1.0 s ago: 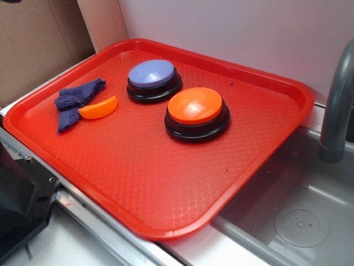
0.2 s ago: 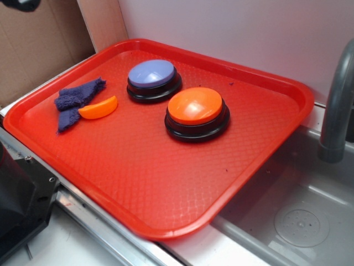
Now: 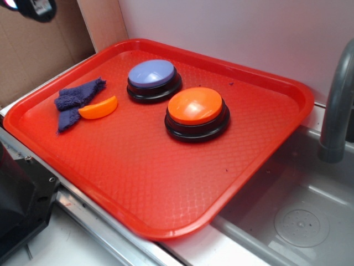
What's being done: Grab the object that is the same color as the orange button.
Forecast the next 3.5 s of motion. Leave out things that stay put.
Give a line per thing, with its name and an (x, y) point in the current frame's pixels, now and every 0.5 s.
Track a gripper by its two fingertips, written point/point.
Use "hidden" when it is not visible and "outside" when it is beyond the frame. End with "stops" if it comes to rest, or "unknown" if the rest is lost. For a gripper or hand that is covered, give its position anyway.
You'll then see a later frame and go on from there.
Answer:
orange plastic fruit wedge: (99, 109) (99, 109) (99, 109) (99, 109) (100, 110) (100, 111) (99, 110) (89, 90)
robot's right gripper: (20, 11)/(46, 19) (53, 37)/(76, 47) (71, 70)/(95, 83) (88, 97)/(112, 111) (97, 103)/(119, 117) (102, 107)/(116, 116) (102, 108)/(115, 115) (95, 83)/(110, 90)

